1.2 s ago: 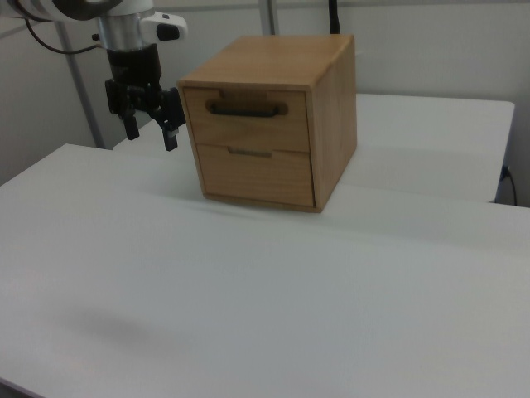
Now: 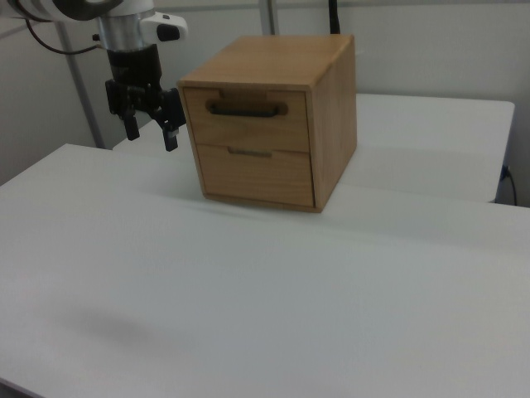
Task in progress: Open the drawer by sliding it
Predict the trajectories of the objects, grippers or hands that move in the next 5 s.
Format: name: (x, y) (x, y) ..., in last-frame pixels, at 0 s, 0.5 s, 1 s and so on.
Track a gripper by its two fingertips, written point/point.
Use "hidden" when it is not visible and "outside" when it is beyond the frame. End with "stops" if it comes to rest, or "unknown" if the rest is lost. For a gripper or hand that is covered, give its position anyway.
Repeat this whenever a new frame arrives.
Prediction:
wooden drawer with black handle: (249, 118) (249, 118) (249, 118) (249, 118) (249, 118) (249, 118) (249, 118) (249, 118) (247, 120) (243, 125) (239, 130)
gripper: (171, 149)/(136, 139) (171, 150)/(136, 140) (168, 153)/(133, 143) (168, 157)/(134, 149) (199, 151)/(175, 138) (212, 145)/(214, 115) (221, 124)/(230, 92) (232, 133)/(239, 108) (243, 119)/(245, 113) (243, 120)/(244, 114) (227, 136)/(228, 131)

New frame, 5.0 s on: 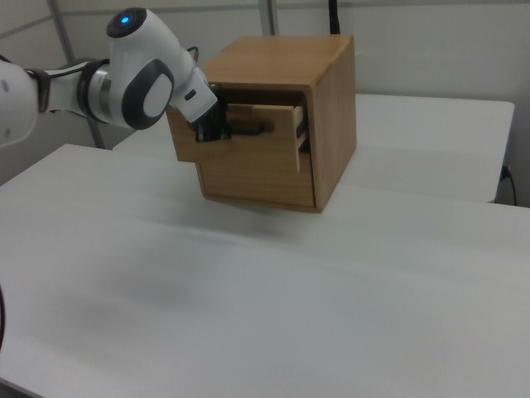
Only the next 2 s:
wooden drawer with black handle: (238, 130) (231, 139) (227, 145) stops
gripper: (226, 137)/(227, 132) (212, 152)/(213, 146) (198, 167)/(199, 160) (183, 165)/(185, 131) (141, 142)/(120, 117)

